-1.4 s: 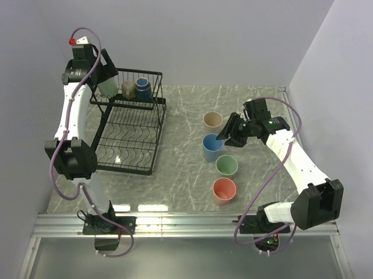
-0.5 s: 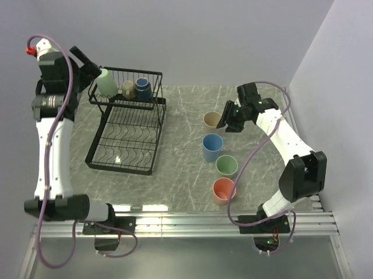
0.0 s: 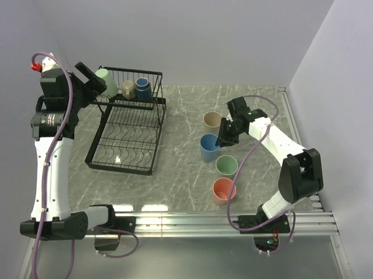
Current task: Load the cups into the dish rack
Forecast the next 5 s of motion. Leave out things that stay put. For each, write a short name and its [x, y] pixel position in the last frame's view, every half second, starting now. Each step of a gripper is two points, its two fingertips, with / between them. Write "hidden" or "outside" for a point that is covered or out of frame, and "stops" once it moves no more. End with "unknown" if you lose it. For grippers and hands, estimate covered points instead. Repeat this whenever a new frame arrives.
light blue cup: [210, 147] [196, 121] [183, 94] [172, 84] [159, 92] [157, 91] [158, 93] [138, 107] [114, 128] [110, 131] [109, 131]
robot's left gripper: [84, 96]/[103, 81] [87, 94]/[106, 80] [124, 78]/[134, 75] [137, 87]/[138, 85] [142, 88]/[141, 89] [143, 90]/[142, 90] [142, 90]/[143, 90] [113, 98]/[126, 93] [100, 125]/[115, 119] [96, 130]/[110, 124] [98, 128]/[111, 122]
robot's right gripper: [217, 145]/[220, 146] [218, 133]/[218, 133] [196, 97]/[196, 97] [186, 92]/[186, 92] [174, 99]/[174, 99] [171, 99]/[171, 99] [173, 100]/[174, 106] [222, 131]/[225, 136] [222, 136]/[225, 139] [224, 142]/[227, 145] [225, 143]/[227, 146]

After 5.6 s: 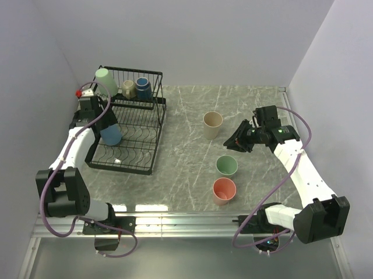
beige cup: [213, 124] [213, 124] [213, 124] [212, 124] [208, 124] [197, 99] [182, 89] [168, 93] [157, 99] [154, 98] [141, 104]
robot's left gripper: [95, 127]/[112, 120] [88, 119]/[107, 110] [91, 129]/[109, 116] [97, 135]/[115, 122] [98, 131]/[116, 118] [110, 113]/[126, 101] [138, 100]/[140, 93] [151, 102]/[147, 96] [150, 101]/[147, 96] [149, 100]/[149, 96] [125, 100]/[136, 94]
robot's right gripper: [224, 144]/[227, 147] [224, 145]/[227, 147] [220, 119]/[228, 125] [220, 118]/[227, 122] [218, 127]/[218, 127] [210, 105]/[210, 105] [197, 99]/[197, 99] [181, 102]/[181, 102] [172, 107]/[172, 107] [173, 106]/[174, 110] [220, 117]/[225, 123]

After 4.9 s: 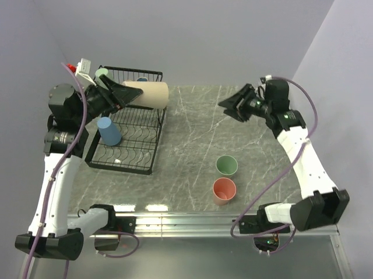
beige cup: [147, 94] [126, 129] [124, 136] [125, 134] stops
green cup: [226, 167] [226, 167] [226, 167] [226, 167] [226, 167] [226, 167] [226, 167] [226, 167] [226, 167] [221, 149] [201, 118]
robot's left gripper: [133, 94]/[140, 90] [113, 128]/[127, 123] [112, 133]/[126, 128] [114, 132]/[128, 127] [114, 132]/[127, 127] [112, 132]/[131, 124] [102, 113]/[122, 102] [96, 119]/[116, 106] [95, 120]/[115, 107] [95, 119]/[115, 105] [129, 104]/[143, 97]
robot's right gripper: [218, 104]/[223, 111] [222, 131]/[228, 137] [224, 137]/[230, 142] [225, 137]/[230, 142] [225, 138]/[230, 143] [225, 140]/[230, 145] [228, 147]/[234, 151] [232, 159]/[240, 162] [232, 163]/[239, 166] [234, 161]/[234, 161] [218, 115]/[218, 115]

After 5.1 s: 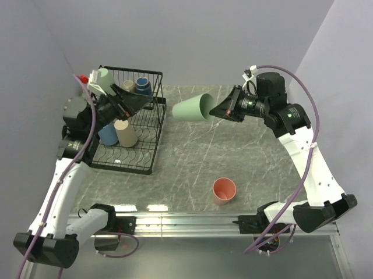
green cup: [195, 109] [183, 104] [178, 104] [173, 106] [171, 107] [168, 106] [153, 111] [136, 125] [137, 129] [141, 132] [143, 133]
robot's left gripper: [142, 102]/[151, 97] [158, 110]/[154, 105] [162, 113]/[159, 108] [163, 109]/[158, 105] [162, 109]/[159, 106] [160, 109]/[160, 106] [135, 108]/[145, 103] [121, 123]/[136, 120] [132, 128]/[146, 126] stops
robot's right gripper: [211, 112]/[211, 112] [199, 108]/[199, 108] [194, 108]/[194, 108] [188, 113]/[188, 113] [186, 111]/[186, 111] [193, 114]/[196, 119] [226, 146]/[229, 150] [227, 149]/[229, 151] [227, 150]/[228, 152] stops

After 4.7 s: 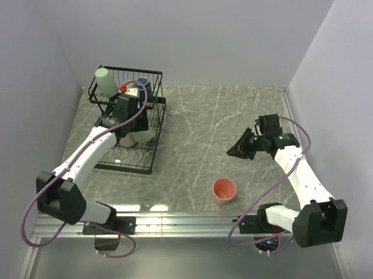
coral red cup: [224, 191] [224, 191] [224, 191] [224, 191] [224, 191] [224, 191] [224, 191] [221, 186] [207, 150] [184, 115] [179, 102]
robot's left gripper: [130, 125]/[145, 125] [134, 129]/[148, 128] [133, 131]/[148, 129] [131, 132]/[150, 129] [130, 121]/[151, 117] [128, 109]/[149, 102] [136, 110]/[157, 104] [129, 112]/[150, 105] [126, 114]/[148, 108] [145, 110]/[156, 105] [162, 107]/[163, 104]
robot's right gripper: [228, 153]/[228, 153] [228, 153]/[228, 154] [228, 154]/[228, 154] [228, 154]/[228, 155] [229, 156]/[230, 156] [232, 165]/[239, 169] [231, 181]/[239, 184] [231, 189]/[234, 189] [224, 161]/[224, 161] [192, 118]/[192, 118] [187, 107]/[187, 107]

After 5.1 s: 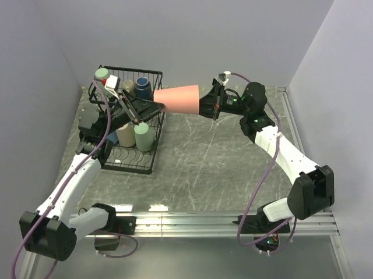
coral red cup: [178, 100] [176, 108] [175, 108] [176, 110] [159, 121] [141, 136] [132, 147] [129, 150] stops
robot's left gripper: [163, 108]/[163, 104] [164, 107]/[162, 103] [164, 108]/[162, 105] [164, 109]/[163, 106] [148, 113]/[155, 109] [126, 131]/[140, 129] [120, 142]/[134, 140] [118, 144]/[132, 141] [118, 145]/[133, 142] [113, 144]/[134, 140] [92, 121]/[113, 112]
robot's right gripper: [187, 108]/[187, 108] [186, 116]/[186, 116] [185, 115]/[185, 115] [184, 113]/[184, 119] [201, 132]/[207, 141] [207, 149]/[216, 156] [208, 152]/[217, 158] [208, 152]/[217, 158] [208, 153]/[216, 159] [208, 154]/[216, 159] [214, 146]/[222, 149]

